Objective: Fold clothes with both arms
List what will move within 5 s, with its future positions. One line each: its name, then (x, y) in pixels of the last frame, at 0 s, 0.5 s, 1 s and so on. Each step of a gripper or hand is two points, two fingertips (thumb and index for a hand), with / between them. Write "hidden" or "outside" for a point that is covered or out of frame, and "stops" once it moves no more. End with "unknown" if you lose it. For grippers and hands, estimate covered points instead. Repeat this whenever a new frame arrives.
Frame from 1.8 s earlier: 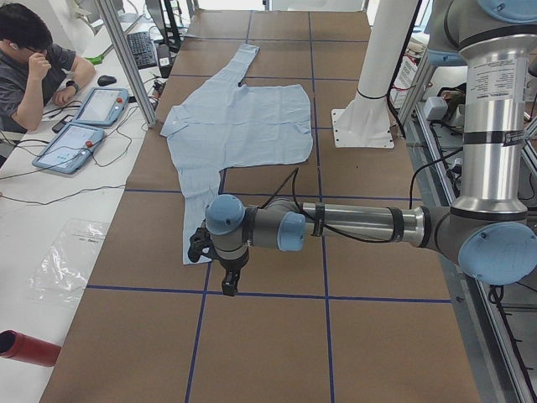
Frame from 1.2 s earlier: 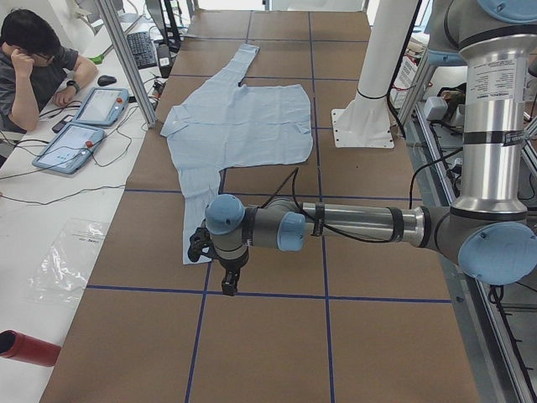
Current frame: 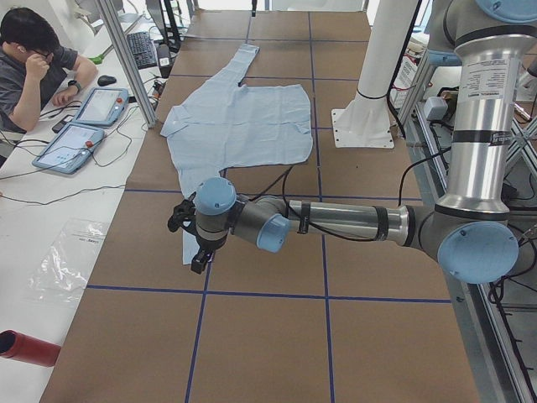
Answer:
hand on the left: (38, 56)/(45, 55) (50, 65)/(58, 66) (63, 74)/(71, 77) (76, 83)/(84, 88) stops
hand on the right: (55, 96)/(59, 105) (58, 98)/(62, 107) (62, 100)/(65, 110) (65, 102)/(68, 112) stops
robot's right gripper: (255, 17)/(255, 11) (255, 32)/(253, 26) (255, 41)/(254, 35) (255, 47)/(254, 41) (255, 48)/(254, 45) (256, 50)/(255, 47) (256, 50)/(255, 48) (252, 43)/(252, 43) (239, 42)/(239, 42) (227, 66)/(227, 66) (218, 94)/(218, 94)

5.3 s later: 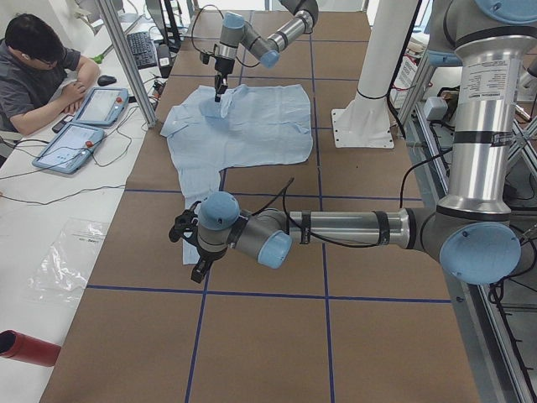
robot's left gripper: (201, 276)/(217, 250) (201, 275)/(216, 250) (200, 275)/(216, 250) (200, 271)/(214, 245) (208, 252)/(214, 227) (209, 254)/(212, 232) (201, 262)/(203, 242) (203, 262)/(204, 245) (207, 262)/(208, 246) stops
robot's right gripper: (218, 106)/(218, 106) (225, 124)/(224, 124) (225, 137)/(224, 133) (231, 139)/(226, 127) (234, 114)/(232, 100) (239, 85)/(238, 74) (241, 78)/(240, 67) stops

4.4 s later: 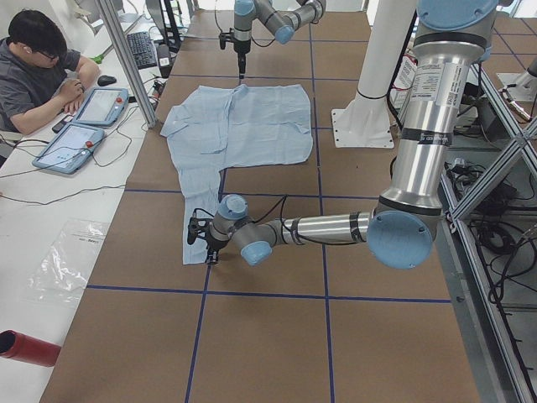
light blue shirt: (232, 140) (232, 140) (232, 140) (232, 140) (233, 140) (233, 138) (234, 136) (235, 132) (236, 130) stops
robot's left gripper: (208, 262)/(209, 249) (208, 262)/(209, 250) (209, 261)/(209, 251) (208, 260)/(209, 253) (208, 256)/(208, 253) (207, 246)/(207, 246) (195, 198)/(195, 198) (189, 140)/(189, 140) (203, 97)/(203, 97) (210, 101)/(210, 100) (212, 98)/(212, 98)
robot's right gripper: (242, 79)/(241, 68) (242, 79)/(241, 68) (242, 79)/(241, 68) (242, 79)/(241, 68) (243, 79)/(242, 68) (243, 79)/(242, 68) (241, 72)/(240, 61) (243, 58)/(241, 48) (244, 51)/(241, 41) stops

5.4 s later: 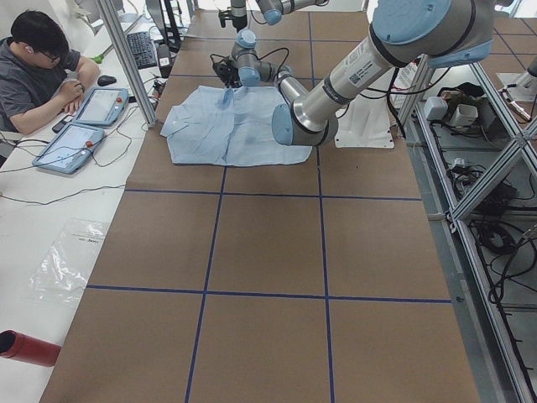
robot's left gripper: (227, 88)/(226, 87) (234, 98)/(228, 83) (236, 110)/(230, 93) (251, 127)/(248, 108) (263, 130)/(261, 111) stops
robot's right gripper: (244, 51)/(241, 41) (243, 51)/(240, 41) (245, 50)/(243, 40) (262, 61)/(262, 52) (283, 76)/(283, 69) (292, 82)/(292, 74) (297, 88)/(296, 79) (298, 90)/(297, 82) (299, 90)/(298, 85) stops

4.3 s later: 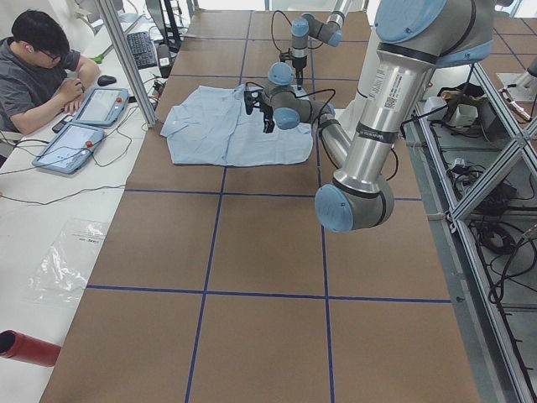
robot's left gripper: (265, 131)/(262, 112) (266, 132)/(263, 113) (268, 132)/(265, 114) (268, 134)/(265, 115) (279, 147)/(276, 130) (298, 161)/(295, 144) (303, 164)/(300, 150) (302, 163)/(300, 154) (301, 164)/(300, 156) (301, 164)/(300, 157) (300, 160)/(300, 160)

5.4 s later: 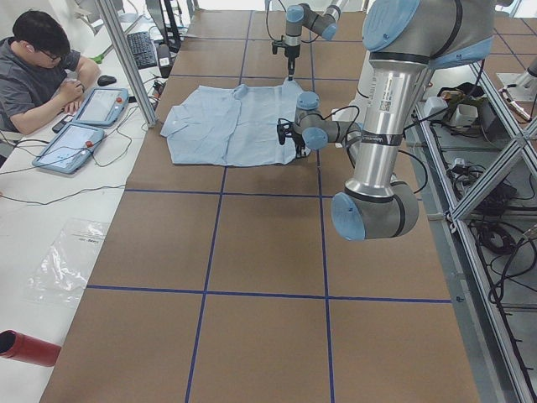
light blue shirt: (237, 125) (235, 125) (233, 124) (231, 124) (227, 124) (223, 124) (219, 124) (214, 124) (210, 124) stops
robot's left gripper: (297, 157)/(297, 157) (296, 152)/(296, 152) (293, 152)/(293, 152) (289, 151)/(289, 151) (285, 149)/(285, 149) (272, 141)/(272, 141) (254, 138)/(254, 138) (228, 130)/(228, 130) (207, 134)/(207, 134) (199, 142)/(199, 142) (194, 149)/(194, 149)
robot's right gripper: (290, 80)/(290, 80) (287, 78)/(287, 78) (284, 75)/(284, 75) (281, 73)/(281, 73) (277, 71)/(277, 71) (267, 67)/(267, 67) (249, 61)/(250, 61) (235, 53)/(235, 53) (222, 57)/(222, 57) (211, 62)/(211, 62) (204, 67)/(204, 67)

